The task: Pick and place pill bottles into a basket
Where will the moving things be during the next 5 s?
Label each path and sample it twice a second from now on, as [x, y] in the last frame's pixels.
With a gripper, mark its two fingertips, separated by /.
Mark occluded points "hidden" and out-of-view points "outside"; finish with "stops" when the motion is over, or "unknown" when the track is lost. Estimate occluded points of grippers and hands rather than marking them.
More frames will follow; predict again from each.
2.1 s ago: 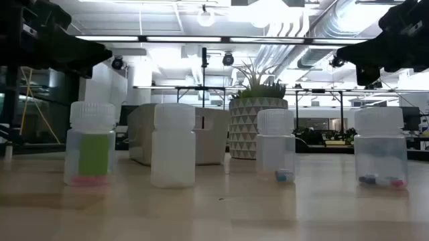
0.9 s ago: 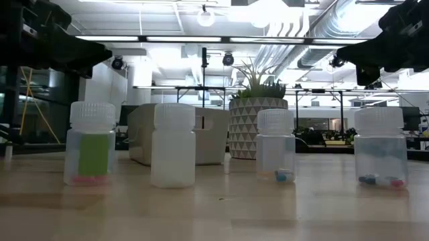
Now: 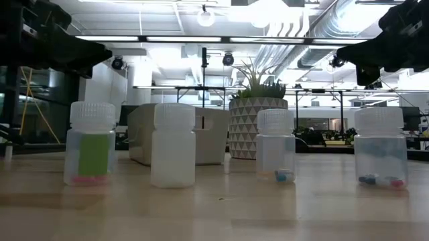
robot's left gripper: [111, 55]/[103, 48] [111, 55]/[103, 48] [111, 55]/[103, 48] [112, 60]/[107, 46] [115, 64]/[112, 52] [115, 67]/[113, 55] stops
robot's right gripper: [338, 53]/[338, 53] [337, 53]/[337, 53] [337, 53]/[337, 53] [338, 37]/[338, 37] outside outside outside outside outside outside outside

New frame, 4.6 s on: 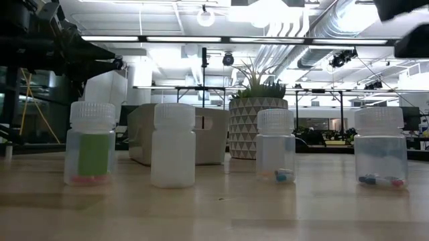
clear pill bottle with white cap: hidden hidden hidden hidden hidden hidden hidden hidden [214, 90] [214, 108] hidden
robot's right gripper: outside outside outside outside outside outside [302, 39]/[298, 48] [215, 58]/[219, 64] [214, 86]/[216, 90] [217, 105]/[218, 107] [217, 104]/[218, 108]

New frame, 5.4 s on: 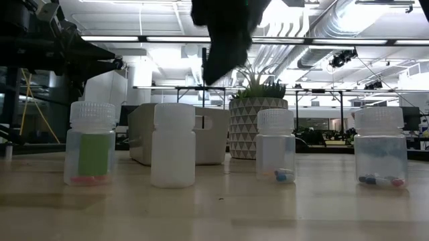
bottle with blue, white and pink pills: [381, 148] [381, 148] [381, 148] [381, 148] [380, 148] [335, 126] [228, 72] [210, 100] hidden hidden hidden
robot's right gripper: [204, 79]/[207, 85] [284, 38]/[274, 53] [379, 66]/[344, 87] [406, 123]/[364, 132] [392, 131]/[359, 136] [367, 112]/[352, 120] [217, 35]/[218, 43] [210, 95]/[210, 99] [217, 103]/[217, 109] [217, 103]/[216, 109] [192, 4]/[189, 21]

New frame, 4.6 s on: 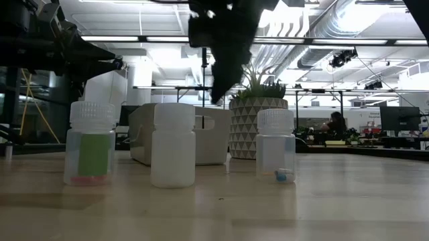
bottle with blue and orange pills: [276, 146] [276, 146] [276, 146] [275, 146] [273, 146] [258, 132] [188, 63] hidden hidden [199, 129] [199, 129]
robot's right gripper: [213, 97]/[213, 103] outside/[200, 14] [267, 54]/[244, 79] [288, 123]/[265, 134] [275, 124]/[255, 131] [272, 125]/[259, 130] [190, 50]/[189, 56] [196, 109]/[195, 113] [198, 128]/[198, 130] [166, 52]/[169, 64] outside

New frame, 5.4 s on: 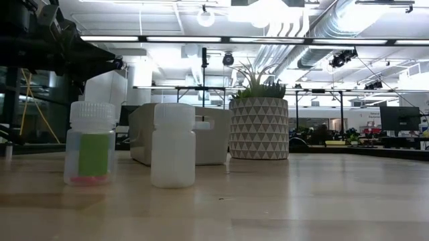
robot's left gripper: [116, 67]/[113, 56] [116, 67]/[113, 56] [116, 68]/[116, 58] [116, 53]/[115, 40] [98, 3]/outside outside [102, 29]/outside [40, 33]/outside outside outside outside
robot's right gripper: outside [316, 30]/[316, 31] [338, 56]/[338, 56] [336, 58]/[336, 58] [336, 64]/[336, 64] [336, 70]/[336, 71] [337, 73]/[337, 73] [338, 76]/[338, 76] stops

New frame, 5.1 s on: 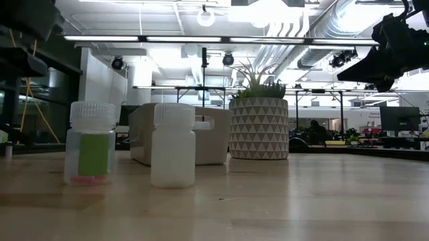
yellowish pill bottle: hidden hidden hidden [92, 64] [161, 80] hidden hidden hidden hidden hidden hidden
robot's left gripper: outside outside outside [99, 68]/[83, 60] [169, 77]/[167, 72] [165, 112]/[166, 111] [160, 129]/[161, 128] [162, 128]/[162, 127] [173, 88]/[164, 76] [138, 49]/[90, 24] [132, 97]/[76, 78]

